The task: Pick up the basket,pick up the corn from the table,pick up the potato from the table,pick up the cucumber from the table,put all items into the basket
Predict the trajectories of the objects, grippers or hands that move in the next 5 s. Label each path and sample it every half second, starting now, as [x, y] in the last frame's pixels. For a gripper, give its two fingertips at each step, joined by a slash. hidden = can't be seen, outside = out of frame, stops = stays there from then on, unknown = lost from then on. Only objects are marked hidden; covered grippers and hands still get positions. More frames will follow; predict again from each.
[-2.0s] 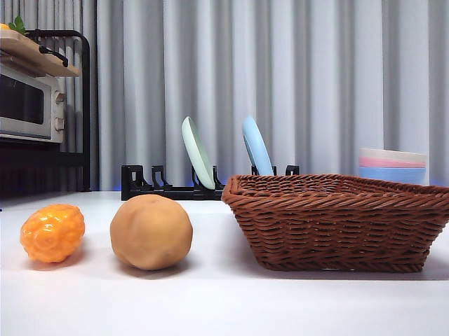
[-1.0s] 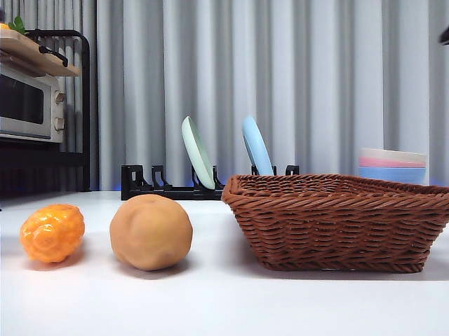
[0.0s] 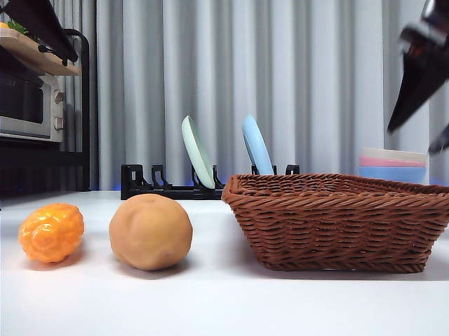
brown wicker basket: [342, 222] [354, 222] [358, 144] [359, 114] [359, 116] [343, 123] [293, 93] [316, 103] [319, 100] [322, 100] [324, 102]
green cucumber: hidden hidden hidden hidden [159, 189] [237, 11] [275, 66] hidden hidden hidden hidden
left gripper: [42, 85]/[76, 60] [52, 84]/[87, 60] [101, 138]/[139, 122] [135, 190]/[167, 185] [140, 192]/[163, 192] [211, 14]/[246, 13] [251, 71]/[275, 69] outside outside [17, 209]/[102, 188] [22, 228]/[92, 219]
right gripper: [389, 132]/[429, 152] [381, 191]/[402, 199] [386, 119]/[399, 125] [392, 86]/[404, 92] [393, 87]/[405, 93] [374, 102]/[385, 107] [328, 71]/[340, 77] [347, 80]/[359, 84] stops

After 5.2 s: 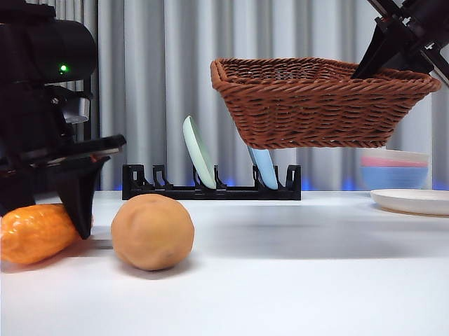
brown wicker basket: [324, 103] [306, 106] [252, 103] [288, 114] [321, 120] [337, 118] [343, 120] [345, 121] [309, 122] [282, 141] [270, 170]
orange-yellow corn cob: [42, 233] hidden [206, 62] [246, 90] [286, 109] [302, 108] [310, 111] [310, 111] [268, 104] [243, 122] [235, 153]
tan potato: [152, 232] [152, 232] [152, 232] [152, 232] [152, 232] [152, 232] [146, 232] [161, 82] [219, 18] [228, 72] [210, 138]
left gripper: [25, 239]/[86, 238] outside [193, 79]/[245, 68] outside outside [83, 150]/[179, 125] [109, 227]/[191, 214] outside [219, 41]/[274, 18] [219, 27]/[272, 11] [218, 7]/[270, 0]
right gripper: [349, 82]/[361, 87] [329, 84]/[341, 89] [281, 75]/[293, 80] [313, 90]/[325, 95] [344, 99]/[356, 104] [359, 99]/[371, 104] [367, 100]/[379, 105] [367, 101]/[379, 106] [330, 96]/[342, 101] [306, 115]/[319, 119] [297, 147]/[310, 152]

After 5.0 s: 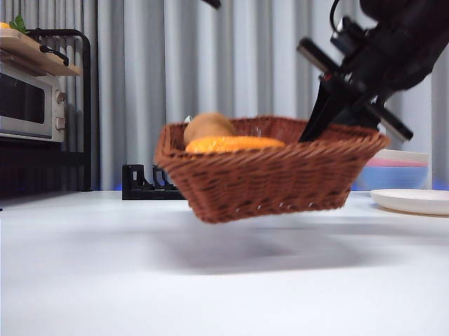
brown wicker basket: [270, 168] [256, 217] stops
orange-yellow corn cob: [236, 151] [224, 197] stops
tan potato: [209, 136] [231, 191] stops
left gripper: [218, 7]/[270, 0] outside outside outside [48, 21]/[54, 15] [37, 16]/[43, 9] [35, 24]/[41, 16] outside outside outside outside
right gripper: [297, 145]/[310, 150] [287, 187]/[320, 193] [337, 73]/[370, 91] outside outside outside outside outside outside outside outside

